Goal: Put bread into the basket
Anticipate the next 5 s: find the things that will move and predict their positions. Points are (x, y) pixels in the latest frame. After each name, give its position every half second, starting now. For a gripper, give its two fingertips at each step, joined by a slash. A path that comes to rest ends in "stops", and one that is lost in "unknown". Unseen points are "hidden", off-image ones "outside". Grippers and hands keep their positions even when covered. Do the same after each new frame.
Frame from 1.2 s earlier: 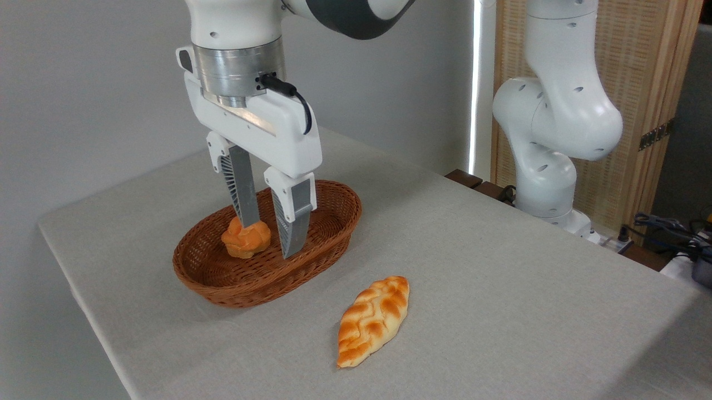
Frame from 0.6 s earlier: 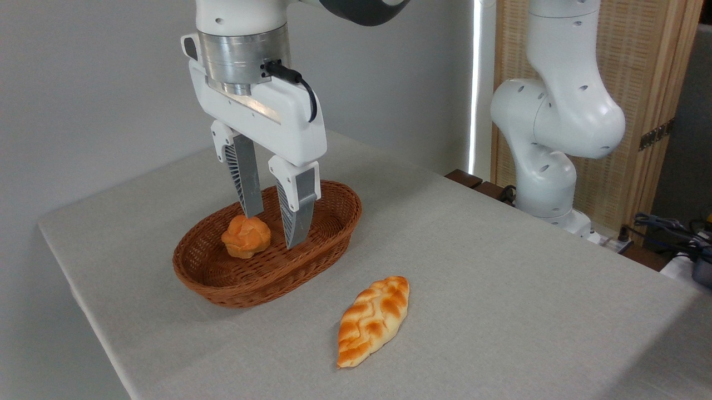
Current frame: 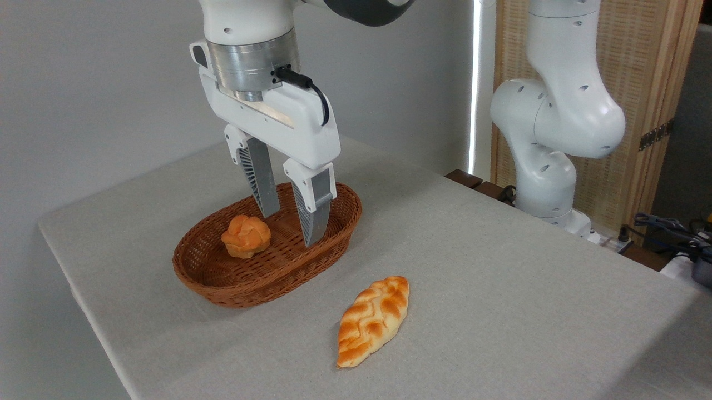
long golden braided bread: (374, 320) (374, 320) (374, 320) (374, 320) (373, 320) (372, 321) (371, 321) (340, 292) (290, 242) (273, 209) (276, 227)
robot gripper: (269, 216)/(309, 247) (295, 248)/(340, 277) (324, 285)/(372, 314) (344, 306)/(388, 337) (349, 310)/(388, 339) (351, 312)/(384, 336) (353, 313)/(381, 333) (327, 282)/(349, 302) (281, 231)/(298, 251) (269, 203)/(275, 220) (274, 217)/(279, 233)

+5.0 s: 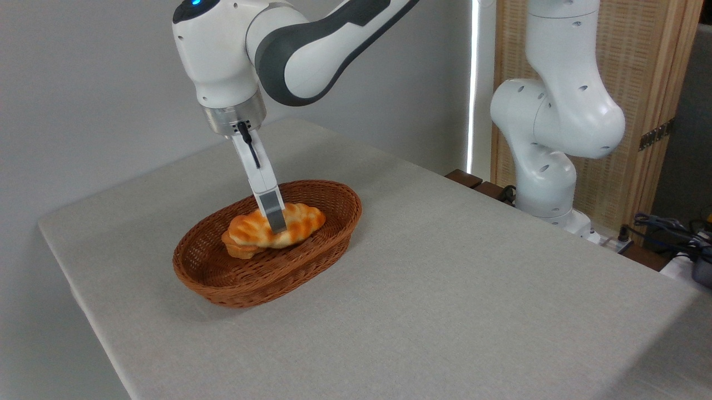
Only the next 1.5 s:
robot gripper: (274, 217)/(279, 233) (252, 206)/(267, 233) (245, 209)/(272, 240) (260, 220)/(296, 250)

